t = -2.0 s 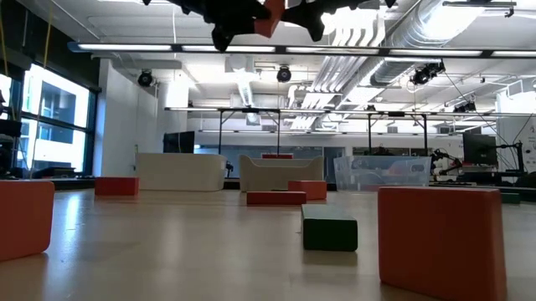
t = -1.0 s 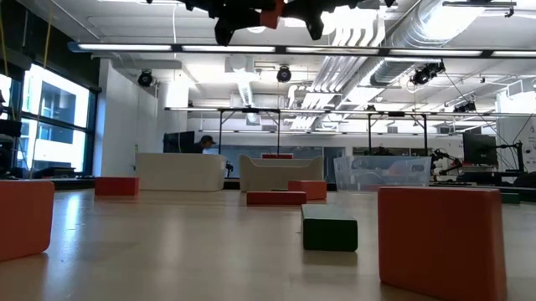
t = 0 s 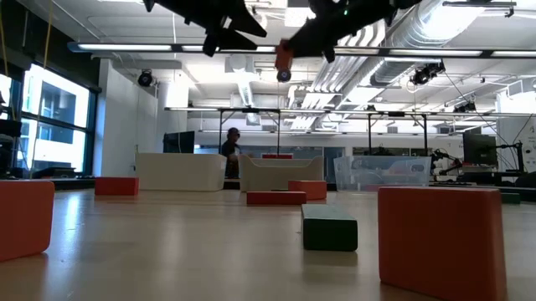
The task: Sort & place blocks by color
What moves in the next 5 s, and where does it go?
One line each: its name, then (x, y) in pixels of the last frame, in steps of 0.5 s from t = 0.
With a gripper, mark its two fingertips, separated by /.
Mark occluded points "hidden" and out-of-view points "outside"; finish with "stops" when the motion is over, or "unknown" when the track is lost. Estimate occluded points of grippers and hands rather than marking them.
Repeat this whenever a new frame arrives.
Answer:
orange block: (284, 57) (284, 91) (284, 125) (284, 159) (288, 164) hidden hidden hidden hidden hidden hidden
robot's left gripper: (256, 45)/(264, 35) (244, 67)/(252, 59) (228, 85)/(236, 79) (226, 86)/(234, 81) (226, 86)/(234, 81) (226, 87)/(234, 81) (211, 99)/(220, 93) (197, 109)/(205, 104) (195, 106)/(200, 99) (193, 105)/(197, 97) (193, 105)/(196, 98)
robot's right gripper: (283, 52)/(285, 57) (274, 106)/(278, 109) (275, 145)/(279, 147) (281, 163)/(286, 164) (285, 166)/(293, 169) (285, 154)/(294, 157) (281, 116)/(287, 125) (272, 98)/(274, 111) (275, 111)/(274, 119) (276, 158)/(276, 160) (283, 198)/(283, 196)

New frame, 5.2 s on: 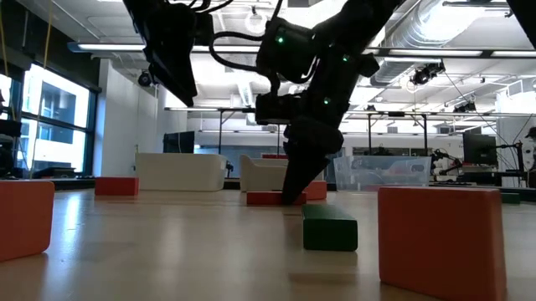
long red block: (276, 198) (275, 198) (281, 161) (300, 138) (326, 135) (353, 141) (368, 153) (379, 166) (384, 174) (387, 179) (389, 183)
robot's left gripper: (193, 105)/(196, 98) (193, 105)/(196, 98) (193, 105)/(196, 98) (193, 105)/(197, 98) (193, 107)/(199, 100) (196, 109)/(205, 102) stops
robot's right gripper: (285, 206)/(285, 203) (285, 204)/(286, 203) (288, 166)/(289, 165) (305, 140)/(306, 139) (332, 137)/(333, 136) (357, 144)/(360, 143) (371, 152)/(374, 152) (381, 172)/(383, 172) (389, 176)/(392, 175) (390, 177)/(395, 176) (389, 173)/(394, 172)

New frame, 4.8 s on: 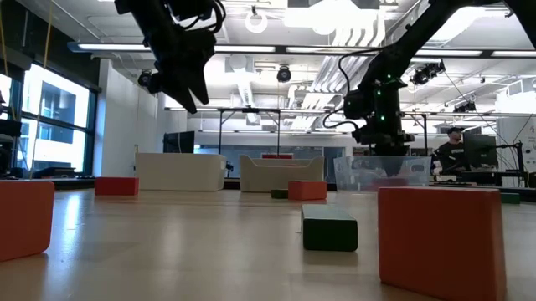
orange block: hidden hidden hidden hidden hidden hidden hidden hidden hidden (161, 133) (214, 113)
robot's left gripper: (196, 111)/(206, 104) (177, 113)/(188, 104) (157, 102)/(159, 88) (114, 71)/(85, 48) (42, 103)/outside outside outside outside (44, 196)/(12, 197) (168, 139)/(157, 139) (205, 123)/(201, 124)
robot's right gripper: (390, 177)/(395, 175) (383, 162)/(389, 162) (372, 135)/(379, 136) (358, 120)/(365, 124) (352, 115)/(359, 119) (352, 114)/(359, 119) (352, 113)/(358, 118) (352, 114)/(358, 118) (352, 113)/(358, 118) (343, 110)/(349, 115) (310, 90)/(318, 101)

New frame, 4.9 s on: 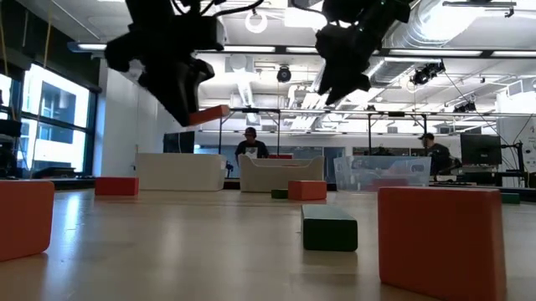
orange block: (208, 115) (241, 105) (263, 91) (276, 74) (284, 63) (286, 65) (295, 78) (306, 89) (286, 93) (277, 132) (290, 154)
robot's left gripper: (199, 124)/(194, 124) (230, 117)/(228, 118) (256, 95)/(257, 96) (263, 87)/(265, 88) (272, 72)/(275, 73) (271, 72)/(274, 74) (264, 76)/(271, 78) (256, 82)/(264, 83) (238, 105)/(247, 105) (211, 122)/(220, 124) (207, 126)/(215, 128)
robot's right gripper: (318, 96)/(325, 105) (291, 69)/(301, 86) (286, 63)/(298, 82) (279, 57)/(292, 76) (279, 56)/(289, 71) (283, 62)/(285, 66) (291, 75)/(293, 78) (305, 87)/(307, 88) (284, 92)/(286, 94) (276, 131)/(278, 132) (288, 155)/(290, 156)

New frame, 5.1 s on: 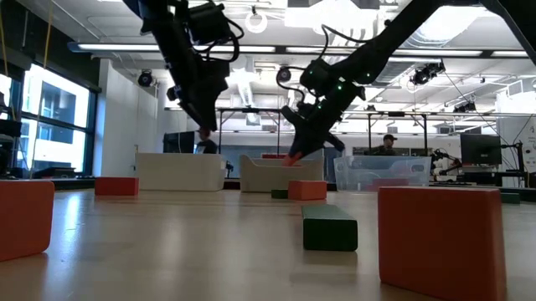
robot's right gripper: (290, 157)/(293, 159) (291, 157)/(294, 159) (289, 157)/(296, 160) (290, 136)/(296, 140) (315, 134)/(322, 138) (376, 144)/(380, 145) (418, 138)/(419, 138) (426, 116)/(428, 115) (455, 128)/(460, 129) (466, 131)/(473, 132) (474, 156)/(479, 154)

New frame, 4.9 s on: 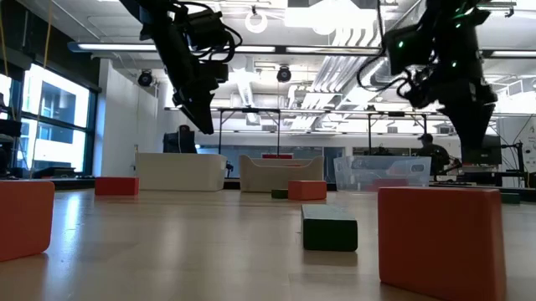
long green block: (500, 198) (500, 198) (500, 198) (500, 198) (499, 198) (496, 198) (452, 182) (384, 142) (328, 93) (318, 64) (319, 40)
robot's left gripper: (206, 131)/(211, 132) (206, 131)/(211, 132) (206, 131)/(211, 132) (205, 132)/(209, 132) (205, 132)/(208, 133) (205, 132)/(208, 133) (206, 133)/(211, 132) (210, 132)/(217, 126) (245, 107)/(246, 96) (271, 79)/(266, 76) (282, 61)/(277, 56)
robot's right gripper: (471, 150)/(477, 149) (488, 173)/(491, 169) (499, 184)/(502, 180) (506, 195)/(507, 192) (517, 203)/(518, 201) (512, 204)/(513, 202) (490, 195)/(492, 195) (387, 152)/(390, 154) (330, 97)/(333, 102) (326, 72)/(325, 79) (333, 36)/(328, 46)

